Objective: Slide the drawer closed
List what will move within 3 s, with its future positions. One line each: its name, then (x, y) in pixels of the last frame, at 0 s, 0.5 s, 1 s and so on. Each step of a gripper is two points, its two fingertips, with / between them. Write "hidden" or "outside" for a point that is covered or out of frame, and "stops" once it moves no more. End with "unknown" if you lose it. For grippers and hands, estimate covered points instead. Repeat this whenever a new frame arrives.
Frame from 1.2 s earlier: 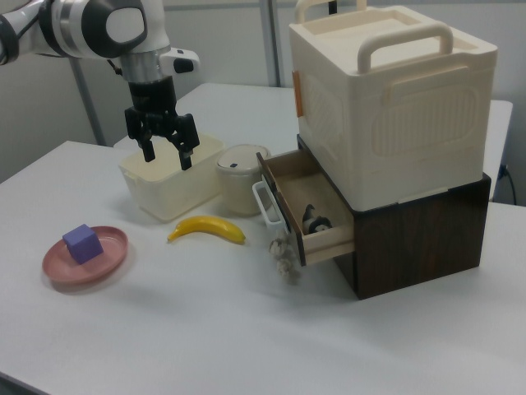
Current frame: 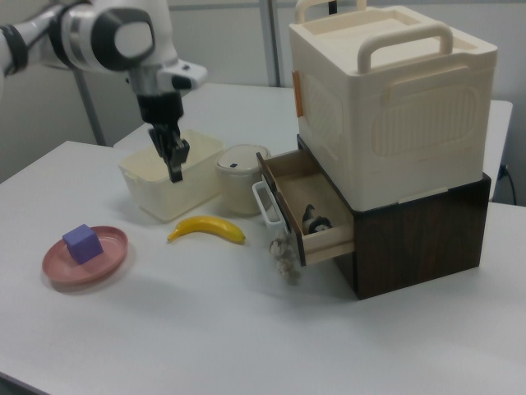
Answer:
wooden drawer with white handle: (311, 204) (311, 204) (332, 198) (347, 194) (356, 192) stops
gripper: (178, 181)/(178, 181) (231, 215)/(231, 215) (268, 210)/(267, 210) (308, 205)/(308, 205) (276, 196)/(275, 195) (203, 173)/(183, 169) (186, 161)/(153, 155)

